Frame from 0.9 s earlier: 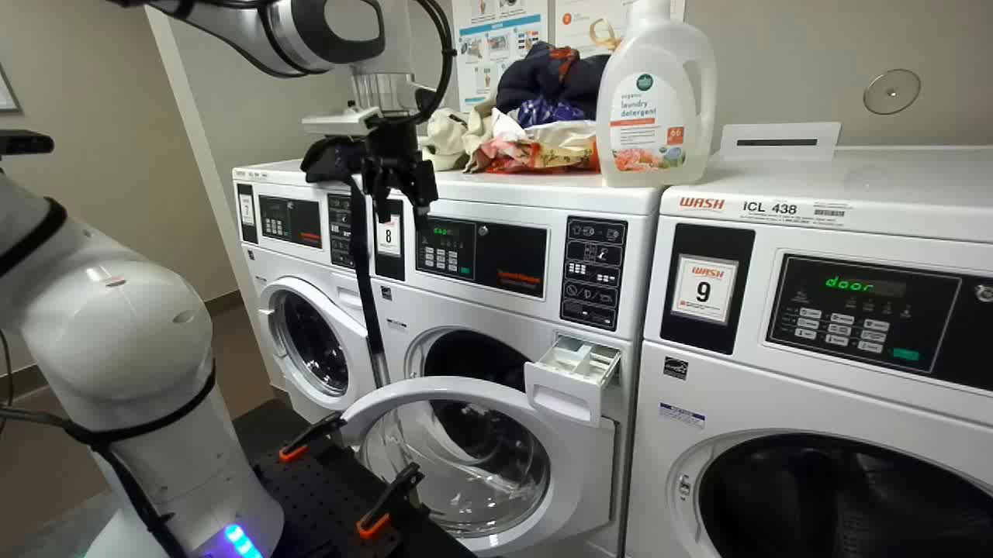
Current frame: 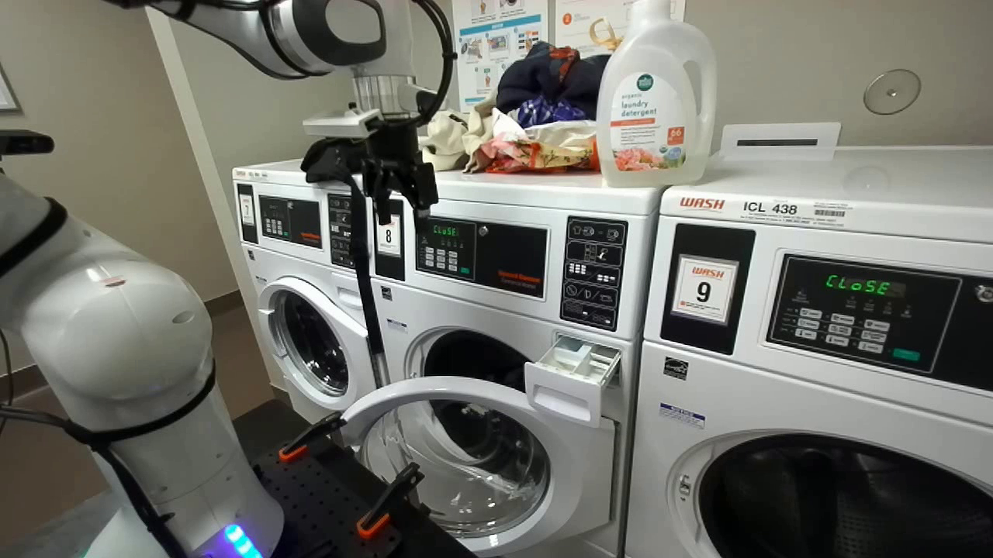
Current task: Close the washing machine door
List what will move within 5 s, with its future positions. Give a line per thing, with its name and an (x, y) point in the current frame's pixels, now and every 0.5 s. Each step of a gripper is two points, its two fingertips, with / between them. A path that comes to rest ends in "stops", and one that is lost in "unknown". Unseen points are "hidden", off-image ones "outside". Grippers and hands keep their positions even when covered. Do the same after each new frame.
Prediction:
round white washing machine door: (470, 462) (470, 462) (470, 462) (470, 462) (470, 462) (472, 456) (475, 447) (488, 431) (498, 422) stops
gripper: (423, 232)/(388, 224) (418, 316)/(388, 298) (434, 335)/(408, 314) (435, 351)/(411, 329) (420, 412)/(401, 383) (394, 456)/(379, 419) (385, 450)/(370, 415) (416, 412)/(396, 387) (442, 401)/(419, 383) (445, 402)/(422, 384) (438, 398)/(417, 378)

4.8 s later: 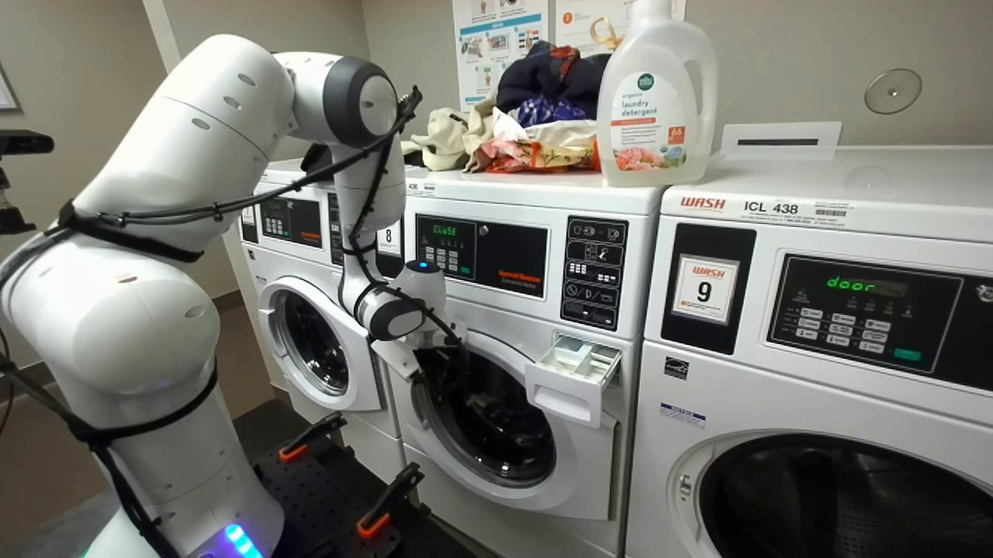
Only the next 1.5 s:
gripper: (441, 404)/(420, 385) (432, 370)/(411, 351) (419, 314)/(397, 297) (415, 251)/(390, 237)

